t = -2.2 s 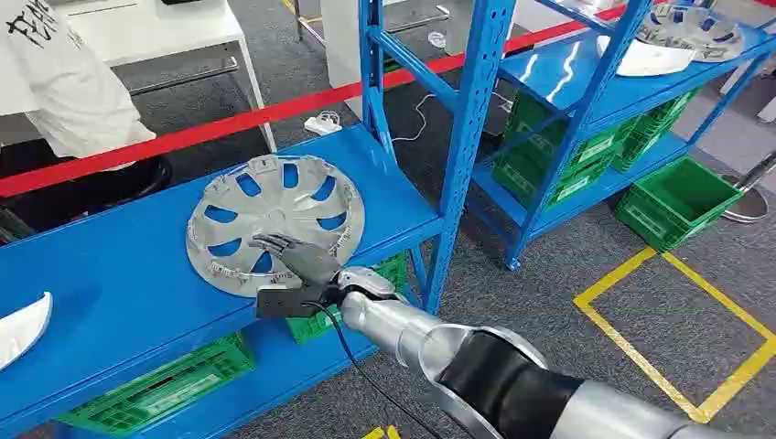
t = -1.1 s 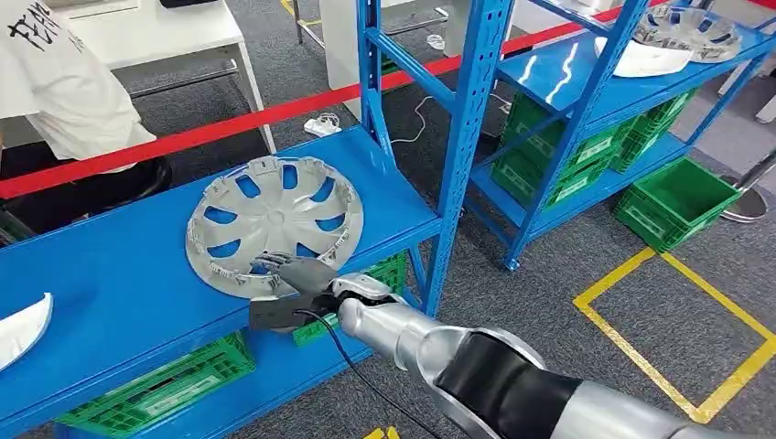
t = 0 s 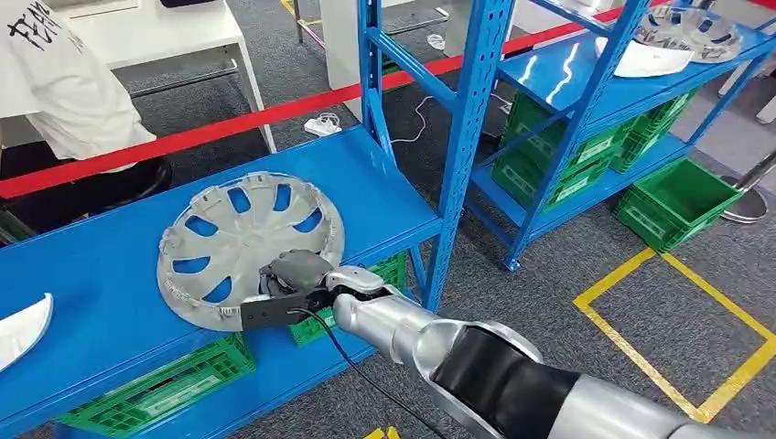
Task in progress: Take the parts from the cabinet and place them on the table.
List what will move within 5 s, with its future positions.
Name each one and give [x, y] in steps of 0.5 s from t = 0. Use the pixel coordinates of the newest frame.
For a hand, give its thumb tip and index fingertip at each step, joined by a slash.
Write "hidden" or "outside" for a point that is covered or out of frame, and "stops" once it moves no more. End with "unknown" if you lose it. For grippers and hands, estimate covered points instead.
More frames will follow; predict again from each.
right robot hand: [267, 291]/[261, 279] [266, 288]/[259, 277] [264, 274]/[256, 263] [258, 255]/[249, 238] [259, 270]/[237, 220] [260, 287]/[238, 229] [253, 302]/[228, 246] [249, 315]/[224, 262] [252, 318]/[229, 267] [257, 319]/[237, 268] [261, 318]/[243, 271]

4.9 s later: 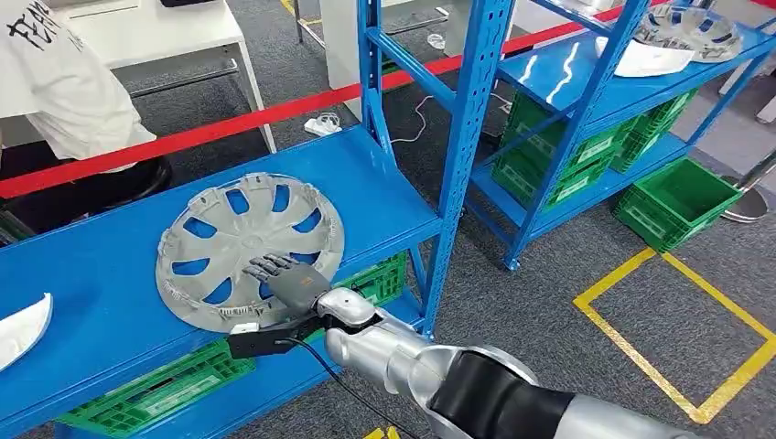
silver plastic hubcap: [250, 251] [249, 249] [249, 248] [249, 246] [248, 244] [251, 243] [256, 233] [255, 234] [255, 235] [262, 233] [263, 241]
right robot hand: [261, 319]/[242, 269] [262, 314]/[246, 276] [264, 310]/[250, 283] [266, 306]/[253, 290] [266, 303]/[255, 287] [267, 300]/[255, 283] [266, 282]/[254, 265] [265, 280]/[252, 262] [263, 277]/[249, 259] [273, 257]/[259, 239] [263, 251]/[249, 234]

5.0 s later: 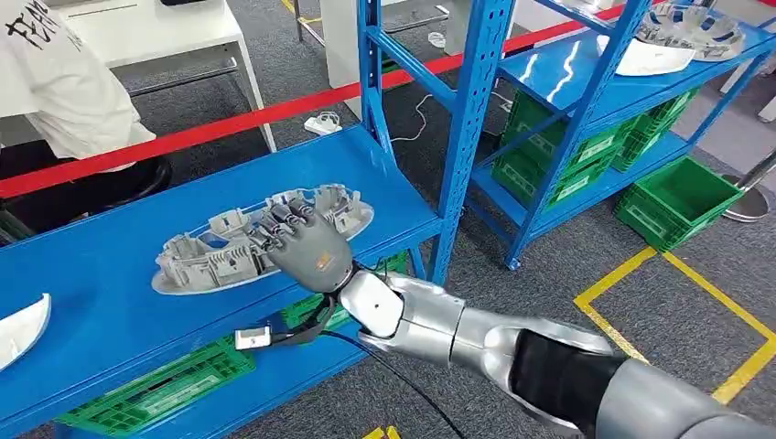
silver plastic hubcap: [263, 241] [263, 249] [270, 250] [276, 251] [280, 245] [283, 239] [277, 224] [272, 204] [277, 190] [282, 184] [287, 177]
right robot hand: [263, 251]/[249, 234] [261, 266]/[245, 249] [279, 266]/[264, 248] [298, 267]/[284, 247] [306, 253]/[292, 233] [314, 239]/[300, 219] [294, 213]/[280, 192] [264, 184]/[246, 161] [254, 161]/[235, 137] [251, 146]/[231, 118] [247, 132]/[227, 100]

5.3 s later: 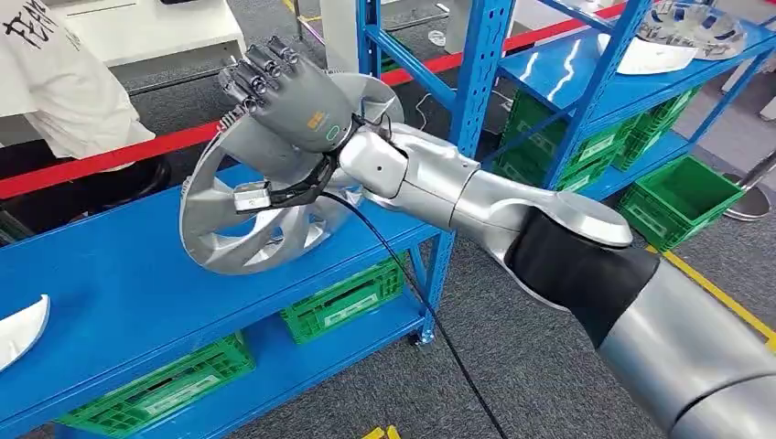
silver plastic hubcap: [290, 173] [287, 178] [289, 180] [309, 183] [304, 187] [314, 187] [302, 188] [308, 187] [310, 186] stops
right robot hand: [245, 124]/[224, 89] [237, 129]/[216, 95] [242, 132]/[222, 99] [251, 137]/[231, 105] [252, 141]/[233, 110] [256, 140]/[238, 109] [252, 140]/[234, 110] [258, 139]/[239, 108] [253, 140]/[233, 110] [255, 137]/[235, 106] [258, 137]/[239, 106]

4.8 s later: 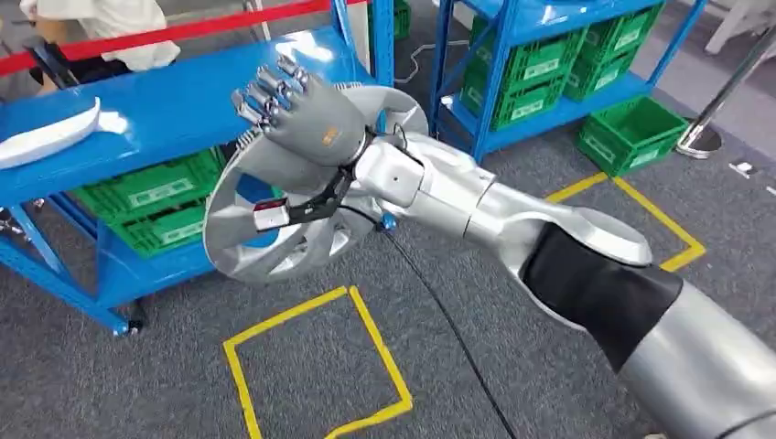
silver plastic hubcap: [315, 183] [312, 184] [321, 189] [343, 177] [365, 165] [386, 125] [434, 124] [451, 95] [472, 82] [469, 82] [490, 66]
right robot hand: [256, 136]/[236, 104] [262, 138]/[244, 108] [273, 137]/[255, 107] [299, 124]/[281, 93] [326, 110]/[308, 80] [359, 53]/[341, 22] [404, 57]/[387, 25] [441, 10]/[423, 0] [453, 0]/[435, 0] [471, 0]/[455, 0] [487, 0]/[473, 0]

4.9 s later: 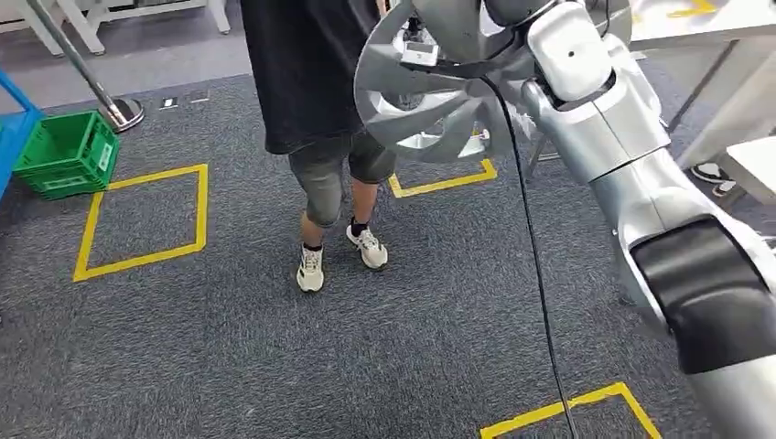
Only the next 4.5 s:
silver plastic hubcap: [490, 63] [493, 73] [516, 69] [542, 89] [561, 102] [515, 91] [476, 81] [466, 84] [436, 73] [450, 82]
right robot hand: [485, 0]/[470, 0] [500, 0]/[485, 0] [528, 0]/[516, 0] [554, 4]/[543, 0] [572, 15]/[563, 0] [522, 0]/[509, 0] [494, 0]/[482, 0] [458, 0]/[445, 0] stops

